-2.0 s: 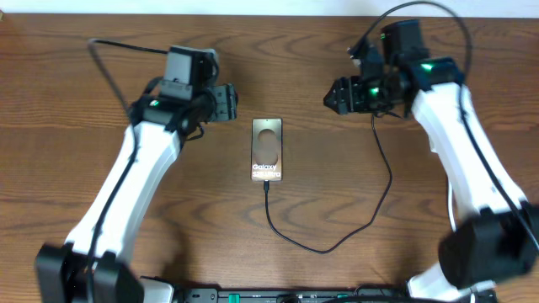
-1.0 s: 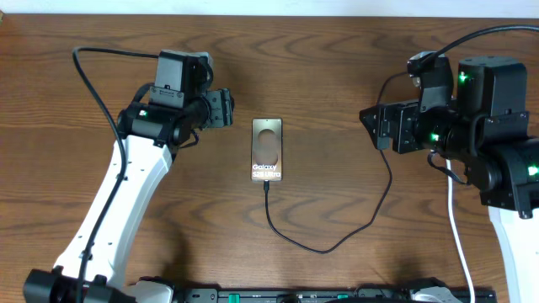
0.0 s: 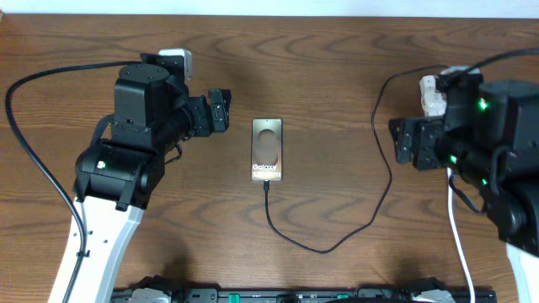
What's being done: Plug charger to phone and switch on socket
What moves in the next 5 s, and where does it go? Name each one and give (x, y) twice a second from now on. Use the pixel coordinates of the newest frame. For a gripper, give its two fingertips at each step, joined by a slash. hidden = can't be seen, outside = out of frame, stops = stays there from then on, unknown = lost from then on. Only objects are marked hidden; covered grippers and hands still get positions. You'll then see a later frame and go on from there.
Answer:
robot's right gripper: (393, 125)/(441, 121) (409, 140)/(462, 136) (398, 134)/(454, 134) (433, 100)/(479, 117) (455, 107)/(489, 131) (479, 116)/(509, 147) (480, 114)/(507, 147) (474, 114)/(504, 144) (472, 115)/(506, 140) (462, 120)/(495, 141) (459, 111)/(492, 130)

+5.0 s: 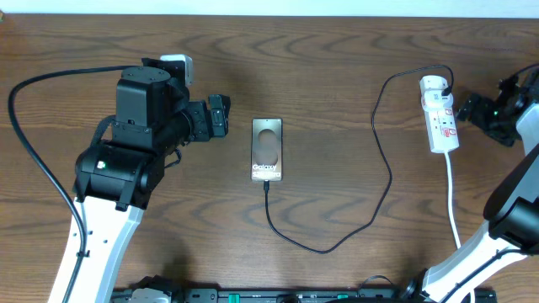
robot's right gripper: (459, 111)/(492, 130) (452, 111)/(485, 126) (453, 109)/(487, 124) (452, 108)/(485, 123) (451, 109)/(484, 125) (449, 110)/(481, 126) (447, 112)/(479, 128) (434, 115)/(466, 129) (461, 103)/(504, 118) (394, 139)/(437, 146) (391, 156)/(435, 159)

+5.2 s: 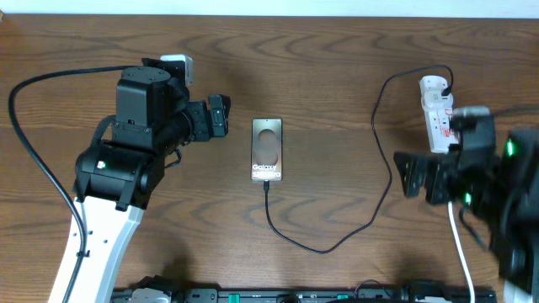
robot's left gripper: (179, 100)/(225, 100) (179, 100)/(225, 100) (179, 100)/(225, 100) (179, 100)/(225, 100) (178, 100)/(225, 100) (179, 100)/(225, 100) (178, 101)/(225, 101) (136, 126)/(182, 123) (135, 159)/(183, 164) (142, 171)/(187, 177) (138, 170)/(184, 175)
robot's right gripper: (396, 155)/(446, 149) (384, 175)/(433, 165) (372, 178)/(416, 168) stops

